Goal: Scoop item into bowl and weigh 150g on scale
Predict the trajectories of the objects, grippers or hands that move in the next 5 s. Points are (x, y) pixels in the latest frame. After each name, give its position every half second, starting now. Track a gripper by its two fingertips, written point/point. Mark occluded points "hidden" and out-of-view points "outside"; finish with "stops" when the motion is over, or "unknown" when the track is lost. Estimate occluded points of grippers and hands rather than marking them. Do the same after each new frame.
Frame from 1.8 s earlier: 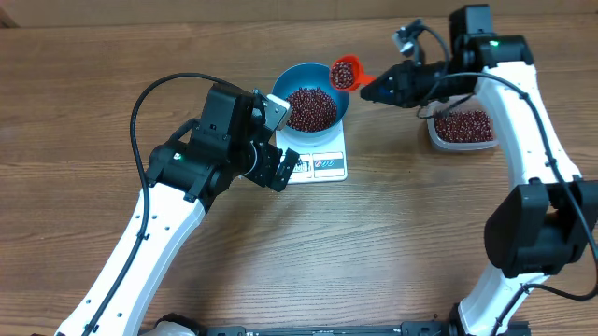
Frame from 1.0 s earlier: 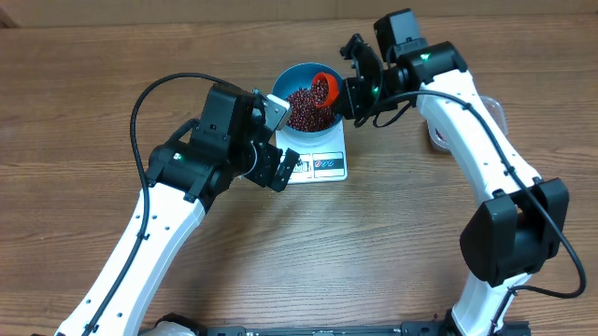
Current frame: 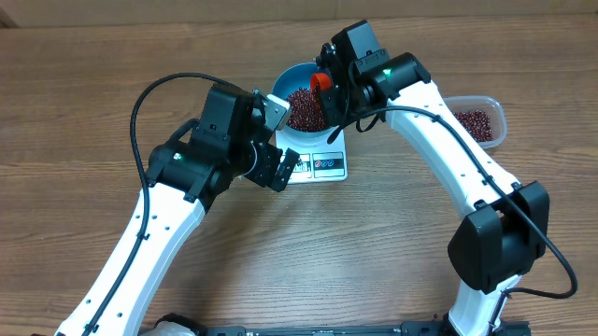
orange measuring scoop: (321, 88) (321, 88) (321, 88) (319, 86) (317, 83) (318, 80) (324, 75) hidden hidden (424, 66) (487, 95)
robot's right gripper: (330, 109)/(330, 109) (331, 109)/(331, 109) (331, 108)/(331, 108) (334, 100)/(334, 100) (330, 99)/(330, 99) (330, 99)/(330, 99) (338, 94)/(338, 94) (332, 96)/(332, 96) (339, 94)/(339, 94) (457, 86)/(457, 86) (487, 120)/(487, 120)

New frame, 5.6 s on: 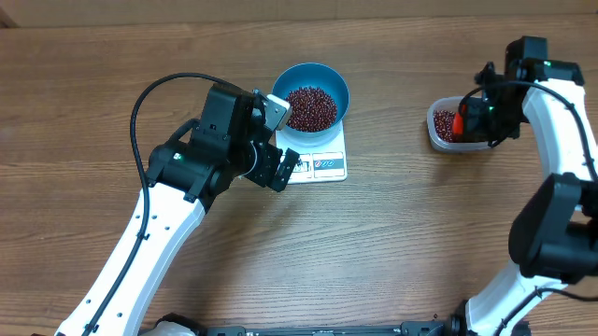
orange measuring scoop: (461, 121) (450, 120) (468, 124) (461, 109) (415, 95) (360, 83) (329, 82) (329, 82) (329, 81) (336, 80) (320, 90)
robot's right gripper: (465, 135)/(465, 135) (449, 136)/(449, 136) (471, 138)/(471, 138) (471, 128)/(471, 128) (426, 113)/(426, 113) (364, 99)/(364, 99) (340, 100)/(340, 100) (340, 99)/(340, 99) (341, 98)/(341, 98) (347, 97)/(347, 97) (332, 108)/(332, 108)

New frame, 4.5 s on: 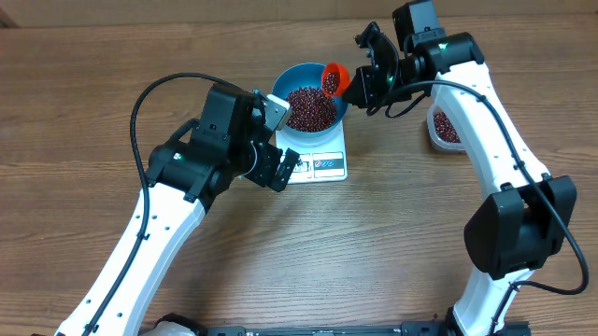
orange measuring scoop: (336, 80) (320, 90) (328, 82) (318, 81) (317, 82) (319, 82) (317, 83) (315, 86) (320, 86) (325, 87) hidden
robot's right gripper: (347, 97)/(347, 97) (332, 108)/(332, 108) (338, 102)/(338, 102) (332, 105)/(333, 105) (331, 105)/(331, 105) (333, 105)/(333, 105) (334, 105)/(334, 105) (328, 108)/(328, 108) (331, 105)/(331, 105) (336, 106)/(336, 106) (326, 111)/(326, 111)

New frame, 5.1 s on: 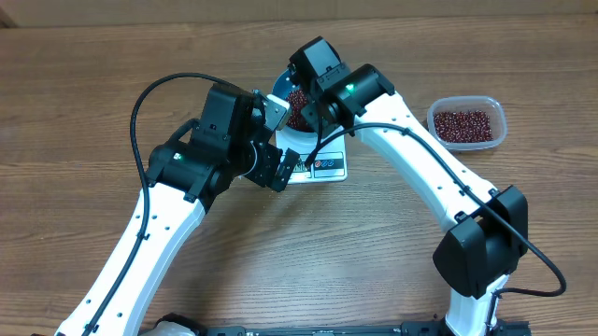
orange measuring scoop: hidden hidden (434, 62) (479, 90) (466, 117) (458, 122) (451, 125) (457, 121) (462, 112) (426, 95) (391, 88)
robot's right gripper: (331, 108)/(331, 108) (339, 101)/(339, 101) (462, 87)/(462, 87) (480, 117)/(480, 117) (467, 137)/(467, 137) (463, 137)/(463, 137) (455, 140)/(455, 140) (455, 140)/(455, 140) (468, 127)/(468, 127) (443, 112)/(443, 112) (382, 105)/(382, 105)

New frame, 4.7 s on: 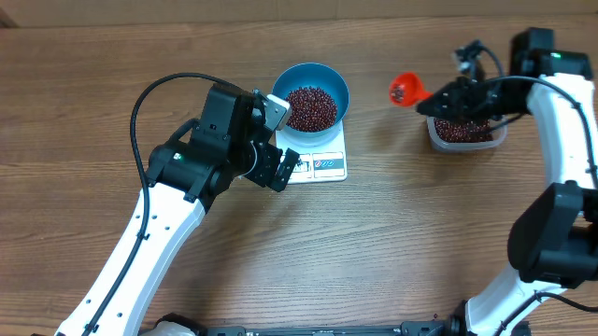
orange measuring scoop: (408, 91) (380, 86) (352, 82) (324, 78) (327, 77) (327, 77) (327, 77) (335, 75) (331, 79) stops
robot's right gripper: (417, 109)/(417, 109) (366, 104)/(366, 104) (344, 106)/(344, 106) (339, 104)/(339, 103) (342, 101)/(342, 101) (343, 101)/(343, 101) (343, 101)/(343, 101) (345, 100)/(346, 100) (341, 102)/(341, 102) (343, 102)/(343, 102) (338, 106)/(338, 106)

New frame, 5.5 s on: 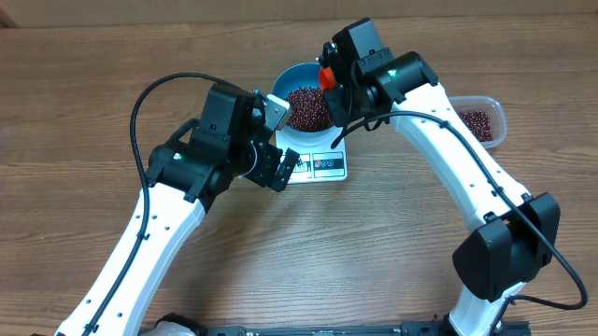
orange measuring scoop: (328, 79) (325, 82) (321, 85) (320, 86) (333, 82) (345, 78) (365, 75) (387, 71) (421, 83) (463, 104) hidden
robot's right gripper: (340, 105)/(340, 105) (340, 106)/(340, 106) (338, 107)/(338, 107) (338, 107)/(338, 107) (340, 106)/(340, 106) (358, 98)/(358, 98) (359, 96)/(360, 96) (375, 95)/(375, 95) (461, 98)/(461, 98) (493, 119)/(493, 119) (486, 126)/(486, 126)

